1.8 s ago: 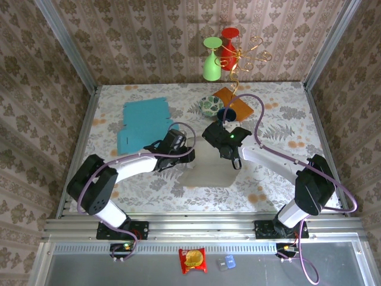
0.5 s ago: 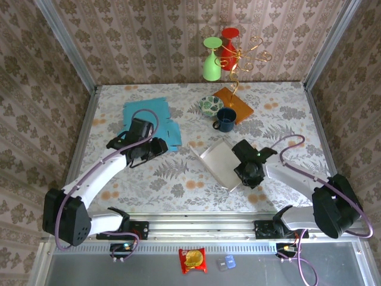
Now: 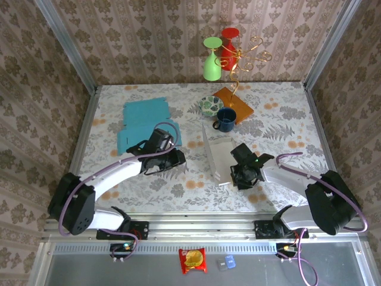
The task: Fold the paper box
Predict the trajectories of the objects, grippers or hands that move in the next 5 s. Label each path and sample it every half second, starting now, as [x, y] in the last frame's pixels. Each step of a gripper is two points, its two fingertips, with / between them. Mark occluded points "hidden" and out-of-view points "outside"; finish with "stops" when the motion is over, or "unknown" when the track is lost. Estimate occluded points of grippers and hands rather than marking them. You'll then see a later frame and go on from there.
white paper box: [223, 159] [223, 159] [223, 159] [223, 159] [221, 157] [218, 152] [217, 149] [226, 148] [231, 150] [233, 152] [233, 153]
robot's left gripper: [180, 162]/[184, 160] [189, 163]/[193, 161] [192, 159]/[196, 157] [197, 160]/[201, 159] [199, 159]/[203, 158] [199, 157]/[202, 155] [186, 150]/[190, 149] [177, 152]/[182, 151] [179, 153]/[185, 153] [185, 147]/[194, 151] [200, 143]/[208, 149]
robot's right gripper: [233, 181]/[233, 182] [230, 169]/[234, 182] [242, 146]/[252, 154] [236, 159]/[246, 161] [235, 160]/[240, 161] [234, 161]/[236, 161] [237, 159]/[237, 159] [240, 172]/[240, 172] [237, 175]/[237, 176] [238, 169]/[242, 179] [257, 133]/[271, 138]

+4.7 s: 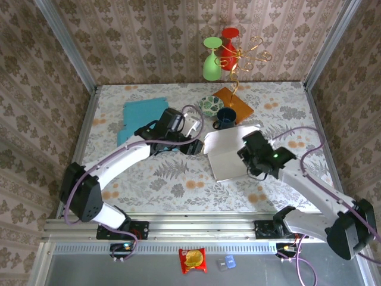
white paper box: [233, 153] [233, 153] [233, 154] [232, 155] [224, 156] [208, 156] [206, 155] [205, 153] [204, 149] stops
robot's left gripper: [193, 142]/[201, 147] [201, 144]/[209, 150] [204, 146]/[208, 149] [206, 149]/[206, 149] [193, 147]/[193, 147] [179, 147]/[179, 147] [179, 146]/[179, 147] [179, 144]/[179, 144] [180, 139]/[180, 139] [183, 133]/[183, 133] [183, 139]/[183, 139]
robot's right gripper: [243, 154]/[250, 164] [256, 132]/[270, 134] [251, 133]/[264, 132] [252, 131]/[263, 129] [247, 132]/[259, 129] [234, 141]/[245, 136] [230, 140]/[239, 136] [230, 139]/[233, 138] [229, 138]/[230, 138] [230, 131]/[230, 131] [228, 137]/[229, 137]

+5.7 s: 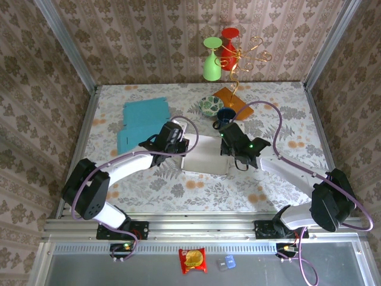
white paper box: [205, 154] [207, 157] [208, 159] [210, 160] [213, 159] [214, 158] [212, 157] [209, 157] stops
robot's left gripper: [185, 142]/[185, 142] [185, 150]/[186, 150] [186, 153]/[187, 153] [186, 154]/[186, 154] [187, 155]/[187, 156] [189, 156]/[189, 156] [186, 158]/[194, 163] [183, 167]/[194, 175] [156, 145]/[168, 144] [175, 153]/[185, 149] [182, 157]/[190, 154]
robot's right gripper: [228, 144]/[229, 144] [228, 151]/[229, 151] [221, 161]/[233, 161] [220, 162]/[236, 169] [241, 137]/[251, 146] [233, 145]/[242, 149] [229, 149]/[236, 153] [227, 150]/[234, 153] stops

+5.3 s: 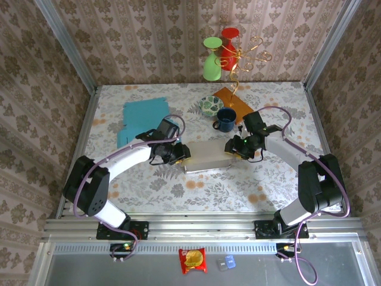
robot's left gripper: [182, 159]/[189, 157] [184, 158]/[188, 156] [181, 163]/[186, 161] [179, 166]/[185, 164] [182, 165]/[186, 164] [185, 163]/[185, 162] [183, 163]/[184, 162] [183, 162]/[183, 162] [181, 163]/[182, 162] [177, 149]/[185, 154] [182, 159]/[188, 175]
robot's right gripper: [226, 151]/[233, 155] [226, 154]/[233, 157] [226, 159]/[233, 162] [226, 162]/[233, 165] [226, 163]/[233, 165] [228, 154]/[240, 160] [223, 151]/[234, 159] [217, 146]/[222, 152] [216, 147]/[220, 151] [219, 148]/[222, 152] [225, 152]/[227, 158]

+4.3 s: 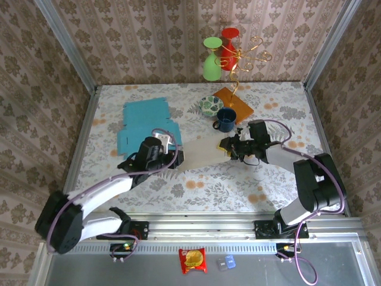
white paper box: [204, 153] [208, 154] [212, 165] [216, 170] [220, 169] [221, 167] [219, 166] [217, 167] [216, 167] [213, 168] [210, 168]
robot's left gripper: [178, 153]/[183, 154] [180, 156]/[188, 170] [185, 160]/[189, 177] [193, 162]/[195, 174] [199, 164]/[200, 172] [200, 164]/[201, 170] [202, 165]/[204, 171] [202, 165]/[205, 172] [202, 165]/[204, 172] [201, 166]/[203, 172] [194, 167]/[195, 173]
robot's right gripper: [217, 147]/[220, 151] [224, 148]/[225, 154] [227, 161]/[228, 167] [228, 167]/[229, 174] [232, 165]/[232, 174] [250, 146]/[249, 161] [240, 160]/[243, 170] [235, 156]/[238, 165] [236, 158]/[237, 164] [238, 157]/[244, 164] [239, 151]/[248, 150]

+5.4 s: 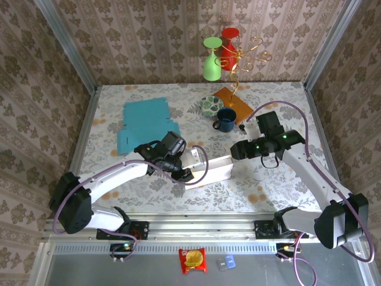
robot's right gripper: [232, 153]/[241, 150] [226, 155]/[232, 153] [229, 157]/[234, 155] [230, 156]/[238, 153] [230, 156]/[234, 155] [231, 157]/[234, 156] [232, 158]/[234, 157] stops

